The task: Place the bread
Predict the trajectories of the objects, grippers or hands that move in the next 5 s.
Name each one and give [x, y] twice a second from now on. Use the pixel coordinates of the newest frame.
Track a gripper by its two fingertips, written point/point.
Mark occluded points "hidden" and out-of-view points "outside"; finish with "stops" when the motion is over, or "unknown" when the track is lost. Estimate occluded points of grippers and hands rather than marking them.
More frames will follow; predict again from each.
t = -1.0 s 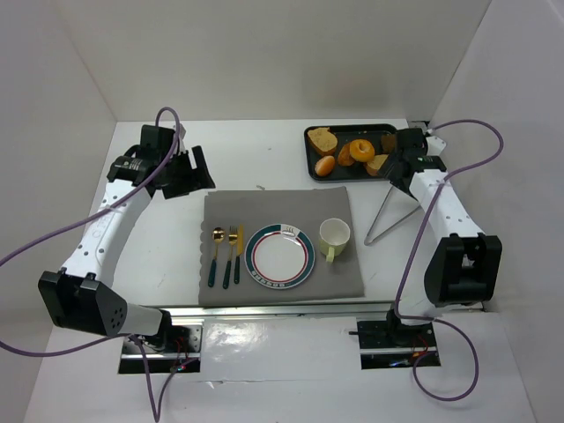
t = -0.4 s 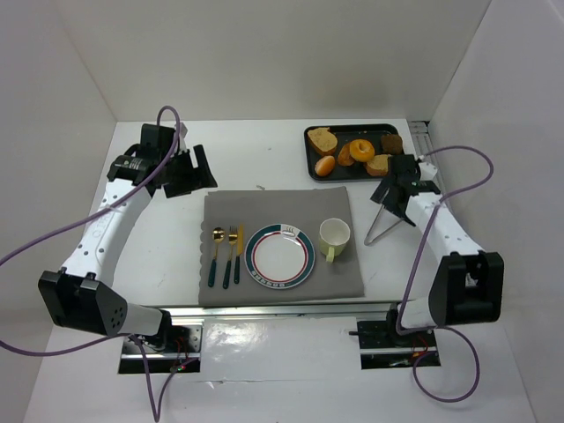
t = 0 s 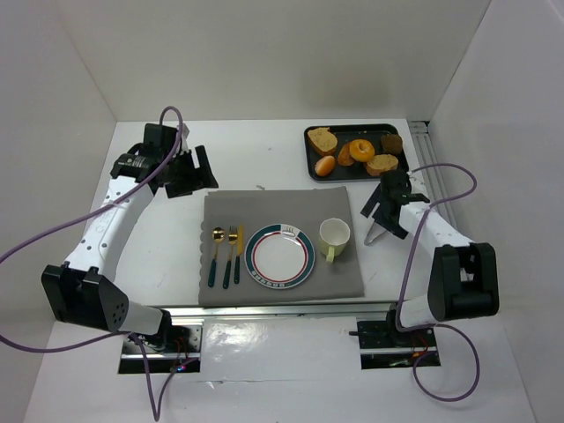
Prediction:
metal tongs: [393, 214] [391, 214] [394, 203] [351, 164] [351, 156] [346, 153] [343, 149] [351, 134] [313, 199] [312, 230] [327, 191]
large light bread slice: [323, 141] [323, 141] [323, 141] [323, 141] [323, 141] [322, 141] [322, 139] [327, 118] [271, 191] [263, 244] [266, 252]
robot's left gripper: [183, 193]/[213, 185] [182, 192]/[212, 184] [183, 191]/[212, 183] [181, 186]/[211, 179] [178, 182]/[208, 174] [179, 183]/[209, 175] [180, 184]/[210, 176] [182, 184]/[211, 176] [172, 183]/[201, 173] stops
robot's right gripper: [370, 217]/[394, 232] [379, 218]/[393, 227] [387, 205]/[392, 209] [345, 165]/[351, 167] [350, 156]/[359, 159] [342, 154]/[351, 158] [342, 152]/[349, 155] [351, 138]/[355, 140] [311, 197]/[315, 197] [311, 251]/[320, 248] [324, 196]/[339, 193]

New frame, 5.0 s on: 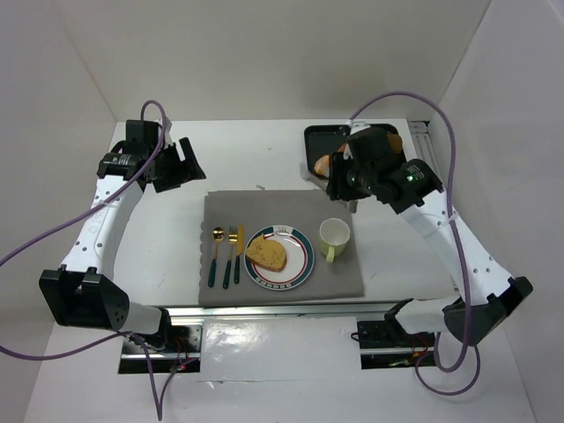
metal tongs: [328, 188] [393, 152] [394, 147] [390, 144] [387, 141] [366, 125] [323, 215] [314, 234] [314, 226] [338, 195] [397, 194]
dark brown bread piece: [391, 144] [391, 144] [391, 144] [390, 143] [384, 137] [353, 109] [298, 214] [293, 239] [296, 244] stops
robot's right gripper: [329, 190]/[344, 189] [389, 153]/[402, 159] [391, 148]/[404, 154] [386, 145]/[398, 151] [387, 140]/[397, 144] [354, 125]/[365, 125] [322, 223]/[331, 220] [320, 241]/[330, 236] [315, 232]/[332, 225] [321, 184]/[340, 181] [387, 199]/[406, 206]

